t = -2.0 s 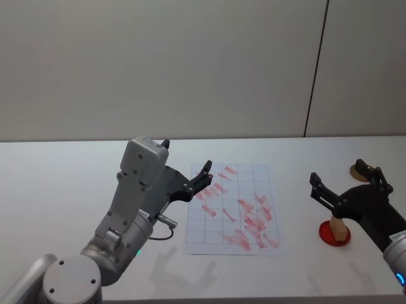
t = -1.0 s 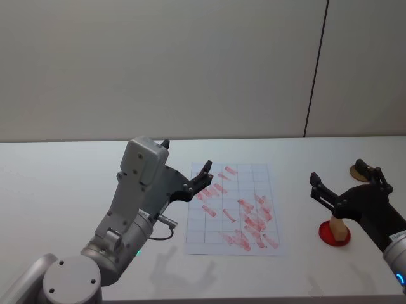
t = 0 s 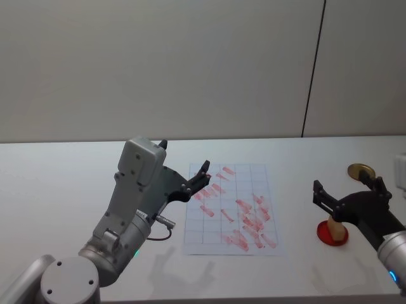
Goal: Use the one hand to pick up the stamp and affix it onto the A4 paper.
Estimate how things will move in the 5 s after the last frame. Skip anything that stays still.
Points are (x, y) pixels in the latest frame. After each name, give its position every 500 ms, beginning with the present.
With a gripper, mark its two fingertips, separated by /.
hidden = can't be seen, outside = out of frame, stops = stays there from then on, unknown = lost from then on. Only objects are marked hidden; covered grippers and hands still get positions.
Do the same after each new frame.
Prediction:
tan rectangular stamp: (338, 228) (338, 228) (338, 228) (338, 228) (338, 228) (338, 228) (339, 228) (338, 229) (336, 230) (333, 220) (326, 195)
robot's right gripper: (317, 186)/(359, 175) (322, 185)/(363, 177) (321, 194)/(359, 188) (319, 207)/(356, 202) (317, 217)/(353, 213) (321, 222)/(347, 218) (330, 223)/(340, 222) (331, 225)/(339, 224) (330, 229)/(339, 228) (329, 227)/(337, 226) (324, 195)/(332, 193)

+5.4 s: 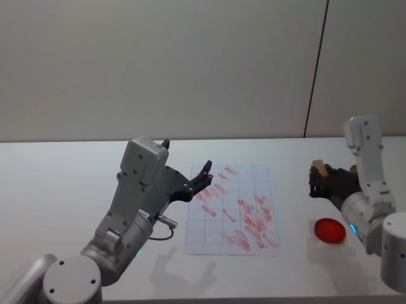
tan rectangular stamp: (320, 174) (295, 195) (280, 209) (272, 219) (268, 224) (267, 225) (266, 227) (267, 229) (270, 230) (267, 217) (266, 187)
robot's right gripper: (312, 171)/(321, 169) (287, 187)/(295, 185) (269, 215)/(277, 213) (262, 221)/(270, 219) (261, 221)/(269, 218) (262, 224)/(270, 221) (261, 228)/(268, 226) (261, 234)/(269, 232) (263, 237)/(271, 235) (260, 224)/(268, 223) (256, 184)/(264, 183)

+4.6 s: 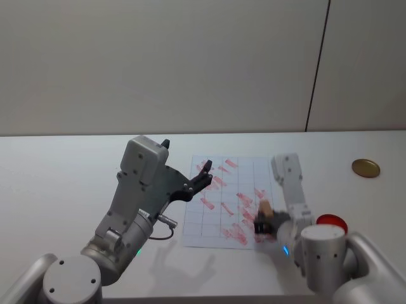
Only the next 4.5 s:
tan rectangular stamp: (266, 213) (266, 180) (289, 179) (319, 193) (332, 210) (331, 222) (333, 226) (335, 226) stops
robot's right gripper: (258, 215)/(266, 213) (257, 181)/(265, 179) (281, 178)/(289, 177) (314, 194)/(323, 193) (327, 212)/(336, 211) (321, 219)/(337, 217) (311, 216)/(346, 213) (312, 195)/(351, 191) (317, 172)/(357, 168) (319, 165)/(360, 160)

